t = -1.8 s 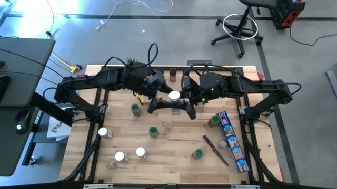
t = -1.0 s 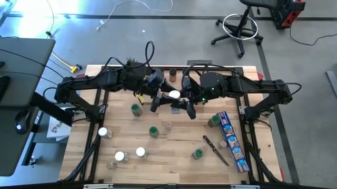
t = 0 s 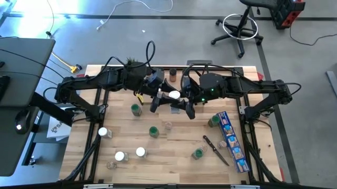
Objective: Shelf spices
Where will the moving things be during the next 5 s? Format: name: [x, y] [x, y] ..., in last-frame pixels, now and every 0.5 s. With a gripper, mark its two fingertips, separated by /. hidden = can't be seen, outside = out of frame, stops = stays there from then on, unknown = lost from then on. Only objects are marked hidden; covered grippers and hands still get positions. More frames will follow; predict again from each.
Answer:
white-lidded spice jar: [175, 102] [174, 103] [173, 103] [167, 101] [157, 97] [153, 94] stops
robot's left gripper: [178, 94]/[178, 102] [177, 96]/[176, 103] [176, 96]/[175, 104] [171, 95]/[170, 103] [159, 89]/[159, 97] [159, 87]/[159, 94] [159, 88]/[160, 94] [158, 89]/[158, 95] [159, 89]/[159, 96] [157, 85]/[157, 94] [147, 82]/[152, 89]
robot's right gripper: [171, 104]/[172, 97] [173, 107]/[174, 97] [175, 109]/[176, 99] [182, 109]/[184, 99] [188, 111]/[192, 102] [188, 115]/[193, 106] [188, 117]/[194, 110] [187, 117]/[193, 110] [185, 116]/[192, 111] [185, 116]/[192, 110] [185, 111]/[192, 104]

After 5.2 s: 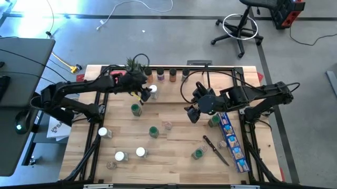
robot's left gripper: [146, 83]/[152, 89] [149, 82]/[156, 88] [149, 80]/[156, 87] [152, 84]/[156, 92] [153, 89]/[155, 96] [145, 92]/[149, 98] [152, 91]/[156, 97] [152, 90]/[157, 96] [149, 86]/[154, 92] [146, 81]/[150, 88] [146, 85]/[152, 89]
robot's right gripper: [185, 108]/[192, 100] [185, 104]/[191, 96] [185, 105]/[191, 97] [186, 105]/[191, 97] [173, 107]/[178, 99] [165, 99]/[170, 92] [167, 99]/[167, 90] [163, 97]/[163, 88] [161, 100]/[161, 92] [160, 106]/[160, 98] [171, 96]/[174, 88]

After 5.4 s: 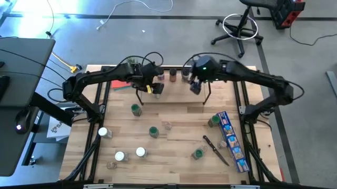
white-lidded spice jar: [156, 91] [156, 91] [156, 91] [156, 91] [155, 91] [152, 90] [148, 86] stops
robot's left gripper: [151, 91]/[159, 92] [150, 83]/[158, 83] [152, 88]/[161, 89] [151, 88]/[159, 90] [152, 88]/[158, 90] [153, 85]/[155, 91] [150, 82]/[150, 88] [150, 80]/[149, 87] stops
robot's right gripper: [187, 82]/[191, 73] [195, 82]/[198, 72] stops

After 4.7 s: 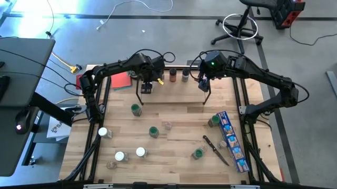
robot's left gripper: [149, 80]/[148, 87] [147, 79]/[147, 86] [147, 79]/[148, 87] [148, 76]/[149, 84] [149, 77]/[150, 85] [148, 76]/[151, 85] [144, 84]/[150, 91] [129, 99]/[135, 107] [117, 110]/[122, 118] [114, 127]/[118, 135] [109, 148]/[109, 159]
robot's right gripper: [195, 80]/[198, 71] [195, 81]/[198, 72] [195, 81]/[198, 72] [194, 81]/[198, 72] [194, 81]/[198, 72] [194, 81]/[198, 72] [193, 83]/[196, 75] [187, 81]/[191, 74] [176, 103]/[178, 93] [169, 110]/[174, 103] [169, 113]/[174, 105]

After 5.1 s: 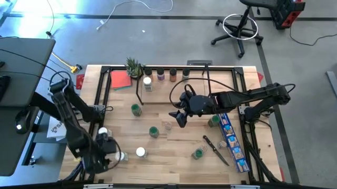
white-lidded spice jar: [122, 156] [122, 156] [122, 156] [121, 156] [124, 138] [135, 116] [150, 97] [160, 86] stops
robot's left gripper: [111, 150]/[111, 161] [114, 150]/[115, 162] [120, 148]/[121, 161] [121, 153]/[121, 162] [119, 137]/[118, 145] [151, 97]/[152, 105] [160, 86]/[159, 92] [162, 79]/[161, 87] [161, 77]/[161, 85] stops
robot's right gripper: [170, 113]/[174, 105] [169, 112]/[174, 104] [169, 112]/[174, 105] [170, 113]/[174, 105] [170, 113]/[175, 105] [188, 106]/[194, 99] [191, 108]/[198, 101] [193, 107]/[200, 101] stops

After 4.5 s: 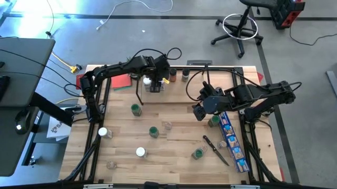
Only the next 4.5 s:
robot's left gripper: [160, 77]/[160, 84] [159, 78]/[160, 84] [159, 78]/[159, 84] [159, 76]/[160, 84] [158, 72]/[159, 80] [153, 77]/[155, 86] [135, 101]/[136, 112] [120, 123]/[120, 133] [126, 146]/[126, 156] [124, 153]/[123, 162]
robot's right gripper: [193, 106]/[200, 99] [193, 105]/[200, 99] [193, 105]/[200, 98] [193, 105]/[200, 98] [193, 105]/[200, 98] [191, 106]/[198, 98] [178, 116]/[183, 107] [169, 124]/[173, 115] [163, 124]/[166, 114] [161, 132]/[164, 122]

